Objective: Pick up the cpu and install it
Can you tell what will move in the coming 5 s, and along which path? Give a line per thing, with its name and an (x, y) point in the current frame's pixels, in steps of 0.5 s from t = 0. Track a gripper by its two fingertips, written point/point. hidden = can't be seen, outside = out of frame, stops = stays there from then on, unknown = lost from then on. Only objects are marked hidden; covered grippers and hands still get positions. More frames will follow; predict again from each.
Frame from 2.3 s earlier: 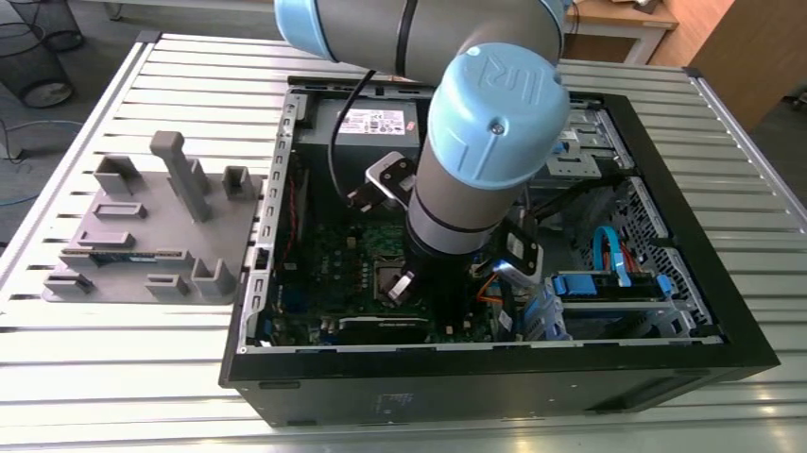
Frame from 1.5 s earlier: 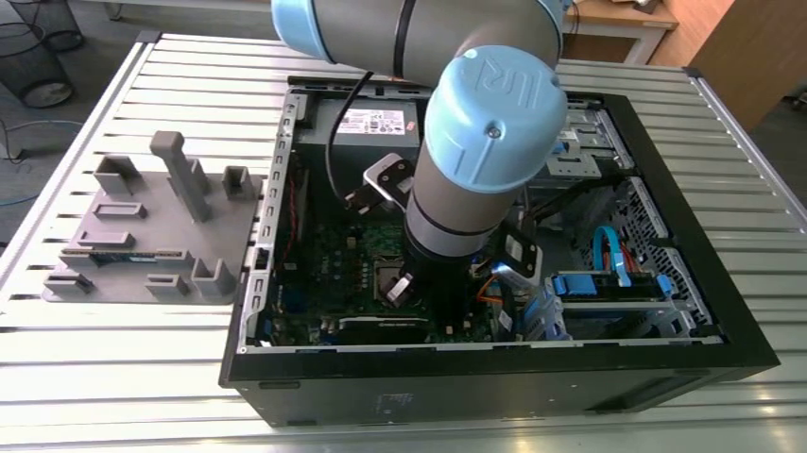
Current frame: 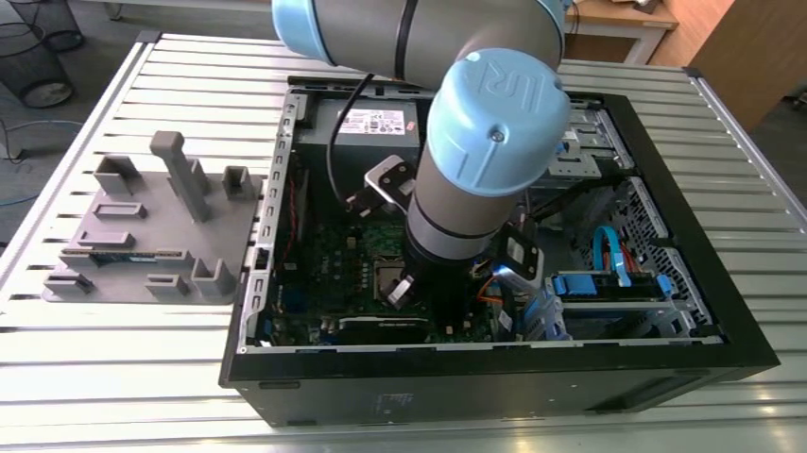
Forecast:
gripper: (424, 294)/(424, 294) (425, 294)/(425, 294) (425, 294)/(424, 294) (425, 293)/(424, 293) (426, 289)/(425, 289) (426, 287)/(425, 287) (422, 285)/(421, 285) (412, 282)/(411, 282) (409, 279)/(408, 279) (408, 274)/(408, 274) (403, 273)/(403, 273)

